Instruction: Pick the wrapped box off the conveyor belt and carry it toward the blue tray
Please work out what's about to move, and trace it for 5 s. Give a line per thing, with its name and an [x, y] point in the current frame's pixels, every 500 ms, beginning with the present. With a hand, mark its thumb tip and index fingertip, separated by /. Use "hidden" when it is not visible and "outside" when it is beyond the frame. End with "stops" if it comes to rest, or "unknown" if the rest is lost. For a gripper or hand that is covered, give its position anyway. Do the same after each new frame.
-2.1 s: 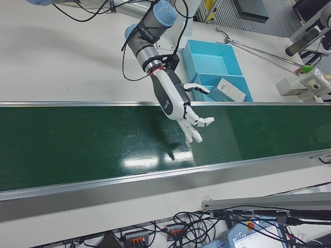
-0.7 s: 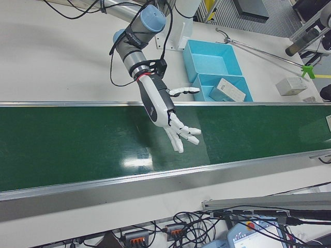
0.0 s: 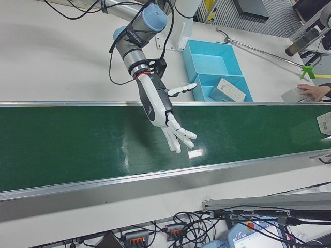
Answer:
large wrapped white box: [330, 120] [330, 120] [325, 121] [320, 121] [314, 121] [308, 121] [301, 121] [292, 121] [284, 122] [275, 122] [266, 123]
small white box: [296, 96] [302, 99] [319, 101] hidden hidden hidden hidden hidden hidden hidden hidden
white five-fingered robot hand: [197, 84]/[197, 137] [198, 87]/[197, 138] [198, 88]/[197, 138] [198, 88]/[197, 137] [199, 88]/[198, 137] [199, 88]/[199, 137] [198, 87]/[199, 137] [198, 88]/[198, 137] [198, 88]/[198, 136] [196, 91]/[196, 139] [193, 96]/[193, 144]
human hand: [300, 93]/[297, 87] [307, 101]/[303, 92] [317, 96]/[313, 93] [300, 98]/[297, 96] [297, 99]/[294, 96] stops

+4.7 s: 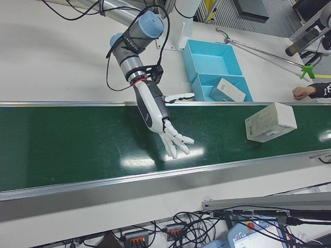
large wrapped white box: [270, 122] [263, 123] [255, 123] [245, 123] [233, 124] [219, 124] [211, 122] [208, 119] [234, 97] [261, 75] [278, 58]
white five-fingered robot hand: [194, 95]/[194, 142] [193, 97]/[192, 145] [191, 99]/[189, 149] [195, 100]/[194, 150] [201, 99]/[202, 149] [203, 96]/[203, 151] [201, 100]/[206, 148] [202, 101]/[211, 144] [232, 78]/[237, 120] [262, 56]/[264, 97] [281, 40]/[280, 80]
human hand: [297, 99]/[294, 96] [297, 99]/[294, 96] [297, 99]/[294, 96] [297, 99]/[294, 96] [299, 96]/[297, 94] [305, 85]/[307, 87] outside outside outside outside outside

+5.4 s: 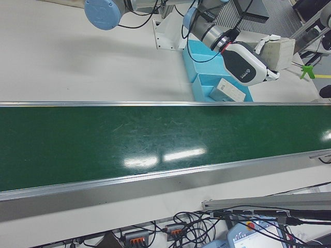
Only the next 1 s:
white five-fingered robot hand: [280, 37]/[279, 74] [271, 35]/[283, 76] [263, 33]/[288, 77]

